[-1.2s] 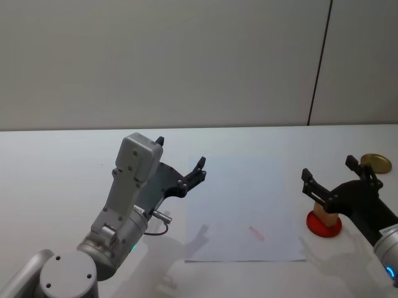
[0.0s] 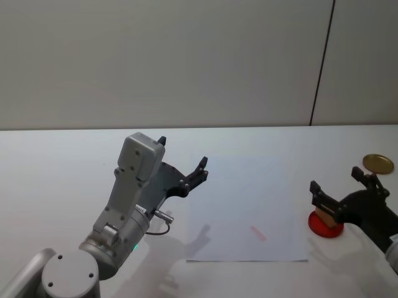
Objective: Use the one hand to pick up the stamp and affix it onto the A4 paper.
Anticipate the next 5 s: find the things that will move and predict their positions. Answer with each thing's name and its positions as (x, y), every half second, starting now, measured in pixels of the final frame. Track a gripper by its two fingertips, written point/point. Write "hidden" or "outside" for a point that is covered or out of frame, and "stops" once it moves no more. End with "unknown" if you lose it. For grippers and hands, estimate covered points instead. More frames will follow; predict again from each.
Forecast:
wooden block stamp: (327, 213) (327, 213) (327, 213) (327, 213) (323, 210) (316, 204) (299, 210) (282, 216) (275, 220) (275, 222) (281, 211)
robot's right gripper: (311, 186)/(350, 171) (315, 208)/(351, 194) (311, 217)/(345, 203) (311, 216)/(335, 207) (319, 214)/(327, 211) (312, 207)/(320, 203) (287, 204)/(294, 199) (273, 216)/(280, 212) (270, 225)/(277, 221) (270, 228)/(277, 223) (274, 217)/(281, 213)

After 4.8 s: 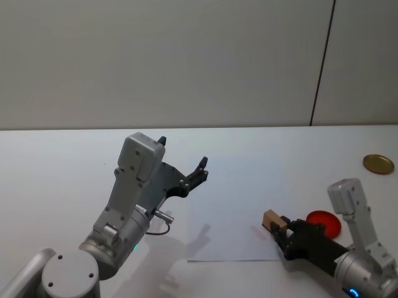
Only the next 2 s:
wooden block stamp: (275, 222) (289, 194) (311, 189) (323, 202) (327, 214)
robot's right gripper: (271, 226)/(278, 222) (287, 197)/(294, 192) (309, 192)/(317, 188) (321, 206)/(329, 202) (323, 220)/(330, 216)

